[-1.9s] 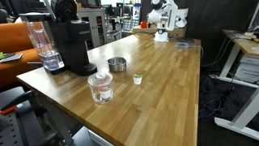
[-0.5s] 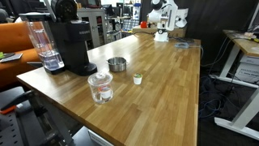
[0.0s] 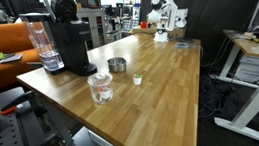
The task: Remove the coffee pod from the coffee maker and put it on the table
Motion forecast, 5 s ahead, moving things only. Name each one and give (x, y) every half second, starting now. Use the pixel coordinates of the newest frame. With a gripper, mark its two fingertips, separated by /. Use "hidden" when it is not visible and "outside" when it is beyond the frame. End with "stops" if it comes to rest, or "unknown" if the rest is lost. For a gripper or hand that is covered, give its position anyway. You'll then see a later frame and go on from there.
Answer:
black robot gripper: outside outside outside outside outside outside (85, 3)/(66, 1) (85, 8)/(65, 5) (84, 14)/(64, 11) (83, 20)/(64, 16) (82, 23)/(63, 19)

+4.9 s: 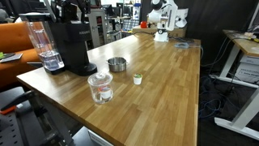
white coffee pod: (76, 26) (76, 26) (76, 26) (76, 26) (76, 26) (76, 26) (78, 24) (82, 15) (86, 6) (89, 0) hidden
black robot gripper: (82, 23)/(63, 19) (81, 23)/(63, 19) (81, 22)/(67, 19) (80, 22)/(71, 20) (80, 22)/(75, 21) (80, 22)/(77, 21) (80, 22)/(77, 21) outside outside outside outside

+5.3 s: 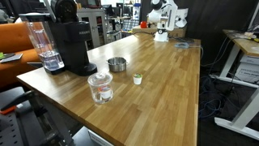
white coffee pod: hidden hidden (93, 5) (80, 16) (77, 20) (77, 21) (79, 24) (82, 37) (81, 40) (82, 43) (85, 47)
black robot gripper: outside outside outside (84, 11)/(81, 10) (80, 15)/(78, 15) (80, 16)/(78, 15) (82, 19)/(80, 18) (86, 32)/(84, 32) (85, 36)/(83, 35) (86, 39)/(83, 38) (89, 43)/(87, 43)

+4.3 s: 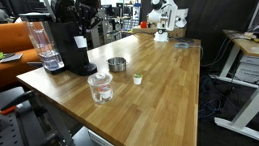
white coffee pod: (81, 42) (84, 46) (87, 50) (90, 54) (91, 54) (98, 58) (104, 62) (104, 66) (103, 71) (104, 75) (104, 75)
black robot gripper: (85, 37)/(82, 36) (88, 42)/(86, 41) (92, 46)/(89, 46) (95, 51)/(93, 50) (96, 51)/(93, 50) (103, 55)/(100, 54) (109, 59)/(106, 58) (109, 64)/(107, 62) (108, 69)/(106, 68) (109, 73)/(105, 71) (106, 69)/(96, 65)

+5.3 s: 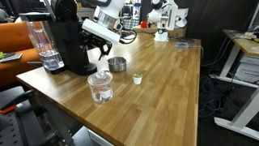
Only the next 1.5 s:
black robot gripper: (99, 60)/(83, 53) (85, 51)/(66, 45) (71, 42)/(49, 37) (59, 35)/(36, 30)

